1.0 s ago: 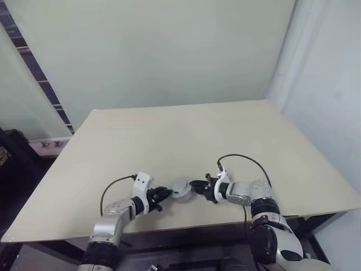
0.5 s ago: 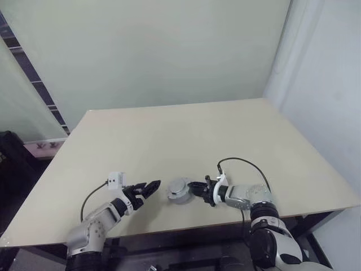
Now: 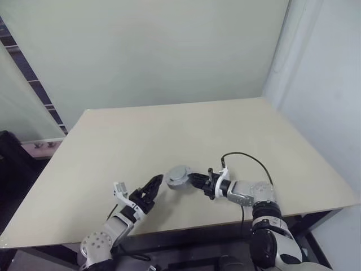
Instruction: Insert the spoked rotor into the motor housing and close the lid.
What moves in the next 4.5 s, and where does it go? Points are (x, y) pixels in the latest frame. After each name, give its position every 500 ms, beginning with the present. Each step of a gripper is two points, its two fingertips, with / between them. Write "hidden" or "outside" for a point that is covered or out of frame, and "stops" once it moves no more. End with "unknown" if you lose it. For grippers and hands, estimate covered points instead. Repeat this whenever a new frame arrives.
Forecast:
gray round motor housing with lid: (178, 177) (174, 175) (173, 175) (173, 177) (173, 175) (157, 171) (130, 161) (128, 168) (121, 177) (120, 178)
left gripper: (163, 175)/(157, 182) (164, 167)/(164, 181) (169, 168)/(171, 181) (169, 170)/(170, 181) (169, 168)/(170, 179) (154, 164)/(153, 174) (132, 155)/(127, 164) (130, 161)/(125, 169) (122, 165)/(113, 174) (134, 164)/(109, 164)
right gripper: (188, 175)/(189, 182) (184, 172)/(186, 179) (182, 172)/(184, 178) (182, 174)/(184, 180) (177, 170)/(183, 180) (175, 165)/(180, 171) (170, 182)/(184, 168) (170, 186)/(183, 169) (171, 187)/(184, 170) (186, 178)/(200, 165)

